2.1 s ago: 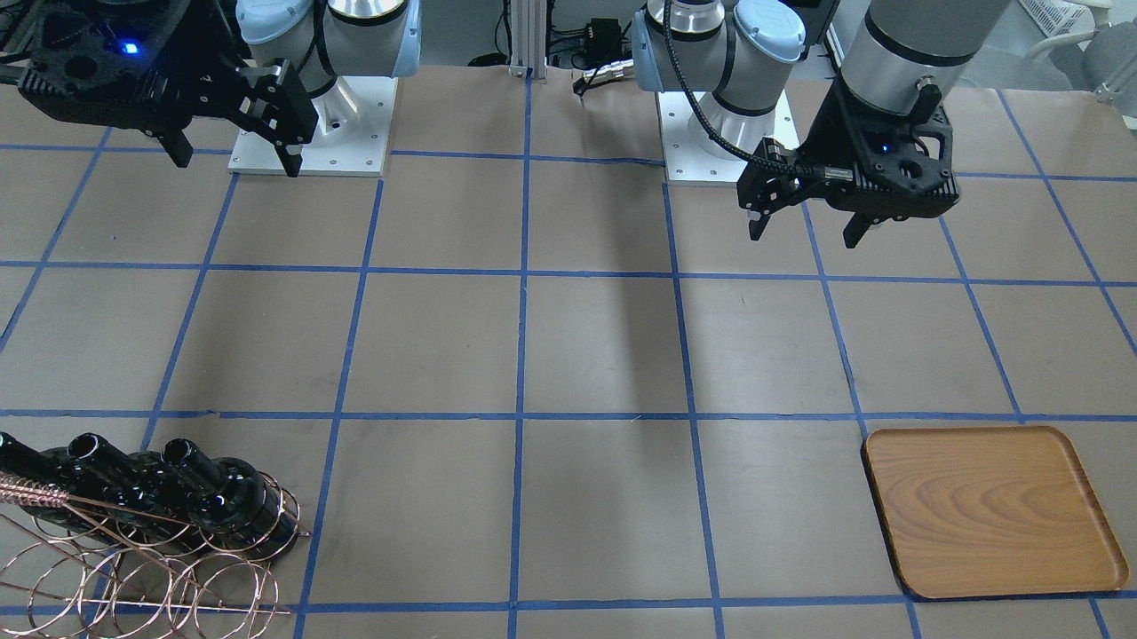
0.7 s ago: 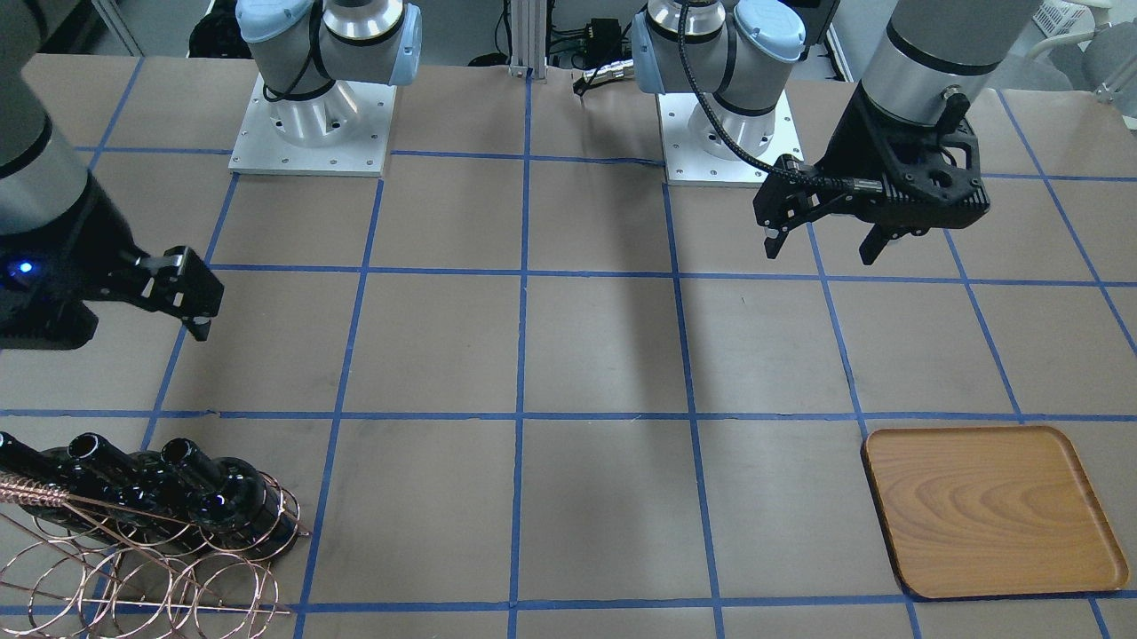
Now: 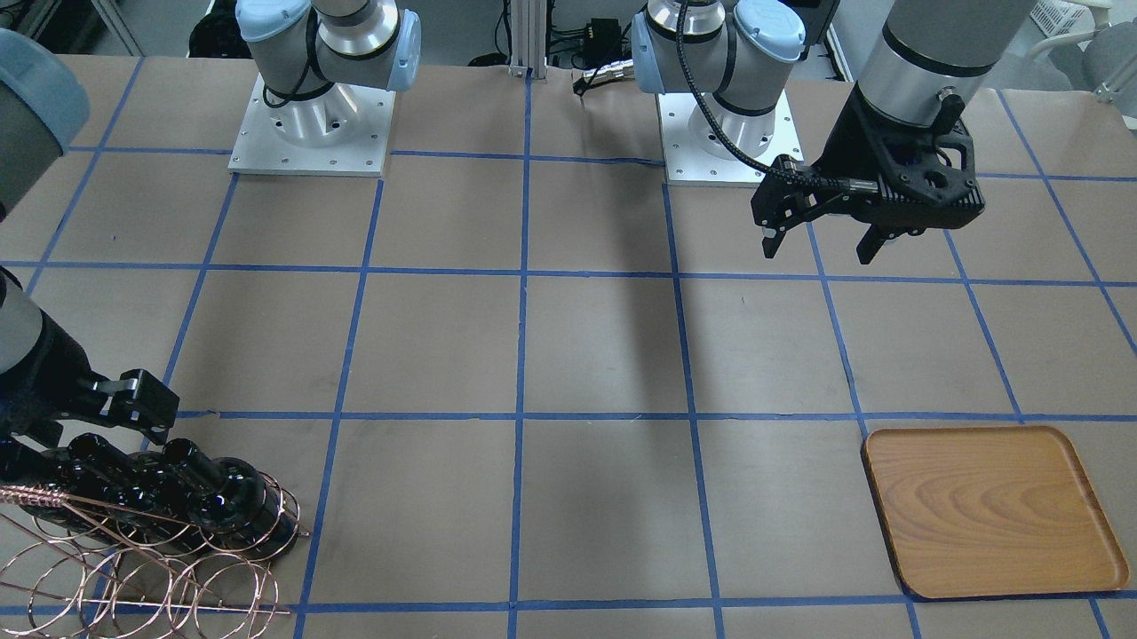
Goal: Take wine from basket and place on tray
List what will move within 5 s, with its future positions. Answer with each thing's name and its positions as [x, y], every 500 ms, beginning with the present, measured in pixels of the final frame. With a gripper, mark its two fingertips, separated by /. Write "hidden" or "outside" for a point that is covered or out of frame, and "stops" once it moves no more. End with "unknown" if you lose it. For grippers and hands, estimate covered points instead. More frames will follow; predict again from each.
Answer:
dark wine bottle: [139, 490] [139, 490] [138, 489] [122, 474] [106, 459] [142, 398] [192, 324] [369, 298] [494, 292] [585, 290] [662, 290]
robot's left gripper: [855, 258]/[769, 253] [849, 258]/[764, 252] [845, 261]/[761, 256] [850, 258]/[765, 253] [850, 258]/[765, 252] [852, 258]/[767, 253] [861, 259]/[776, 255] [874, 260]/[788, 256] [916, 263]/[829, 259] [958, 266]/[871, 261] [962, 267]/[875, 261]
robot's right gripper: [156, 435]/[57, 436] [154, 457]/[86, 458] [132, 475]/[81, 476] [119, 475]/[84, 475] [79, 442]/[40, 442] [43, 336]/outside [197, 257]/[164, 253] [382, 249]/[353, 243] [522, 262]/[496, 254] [631, 253]/[607, 244] [682, 248]/[659, 239]

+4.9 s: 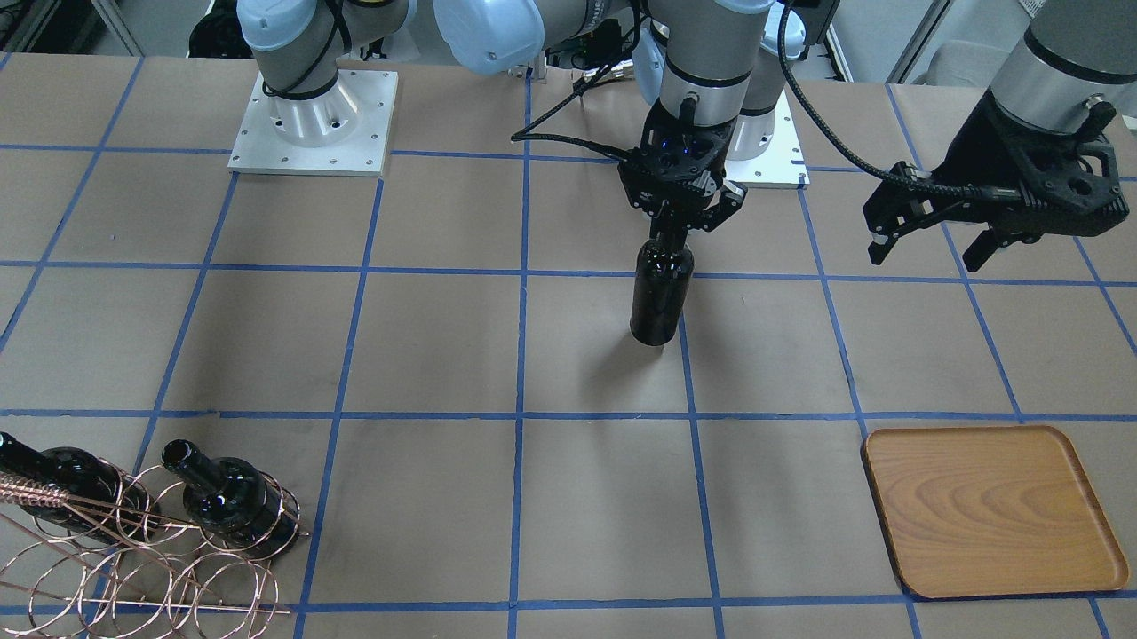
dark wine bottle: [661, 289] [667, 293] [672, 297] [677, 300] [677, 300] [677, 300] [677, 300] [677, 300] [677, 300] [677, 300] [702, 313]
robot's left gripper: [962, 267]/[875, 261] [958, 268]/[871, 261] [955, 265]/[868, 258] [956, 261]/[869, 254] [954, 257]/[868, 251] [949, 249]/[864, 243] [898, 244]/[813, 234] [770, 232]/[690, 223] [730, 248]/[658, 239] [728, 255]/[661, 246] [713, 257]/[674, 251]
robot's right gripper: [676, 245]/[652, 236] [693, 255]/[670, 247] [694, 257]/[670, 249] [694, 258]/[666, 248] [713, 249]/[643, 226] [645, 243]/[566, 220] [456, 236]/[365, 220] [319, 200]/[217, 196] [313, 193]/[211, 189] [304, 199]/[201, 193] [302, 200]/[199, 194]

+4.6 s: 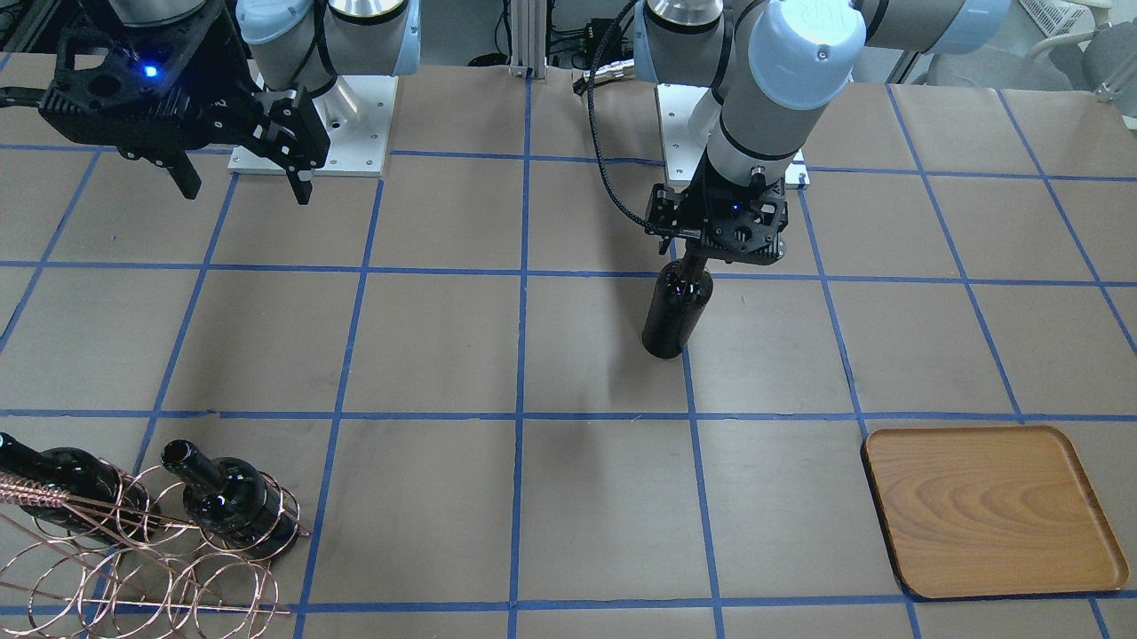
dark wine bottle: [677, 300] [710, 318] [744, 335] [803, 364] [962, 433] [1032, 458] [1042, 470] [1046, 489] [1050, 506] stops
robot's left gripper: [727, 256]/[663, 247] [707, 255]/[680, 251] [722, 255]/[696, 252] [841, 302]/[811, 299] [1027, 373]/[994, 368] [1109, 407]/[1078, 403] [1121, 429]/[1091, 425] [1127, 437]/[1088, 432] outside/[1064, 378] [1038, 293]/[945, 290] [888, 233]/[799, 231]

